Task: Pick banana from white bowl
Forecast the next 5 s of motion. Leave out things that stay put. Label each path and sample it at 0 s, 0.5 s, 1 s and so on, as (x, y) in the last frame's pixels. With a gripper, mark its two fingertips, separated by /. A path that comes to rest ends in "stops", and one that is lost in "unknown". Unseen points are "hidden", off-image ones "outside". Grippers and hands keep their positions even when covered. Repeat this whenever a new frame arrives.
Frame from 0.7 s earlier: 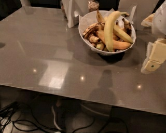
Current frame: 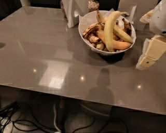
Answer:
robot gripper: (139, 68)/(141, 20) (127, 59)/(135, 19) (114, 51)/(129, 18) (104, 45)/(125, 18) (101, 46)/(123, 21) (101, 46)/(121, 22) (102, 44)/(122, 22) (101, 41)/(122, 22) (99, 36)/(123, 23) (99, 32)/(122, 23) (101, 30)/(122, 24)

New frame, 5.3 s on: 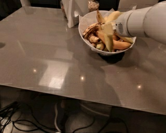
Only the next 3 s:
yellow banana: (110, 29) (110, 29) (110, 29) (110, 29) (110, 29) (107, 26) (105, 21)
robot gripper: (102, 28)/(122, 24) (99, 29)/(121, 25) (100, 30)/(120, 26) (100, 30)/(120, 27) (101, 30)/(118, 28) (100, 28)/(112, 26) (99, 25)/(110, 23)

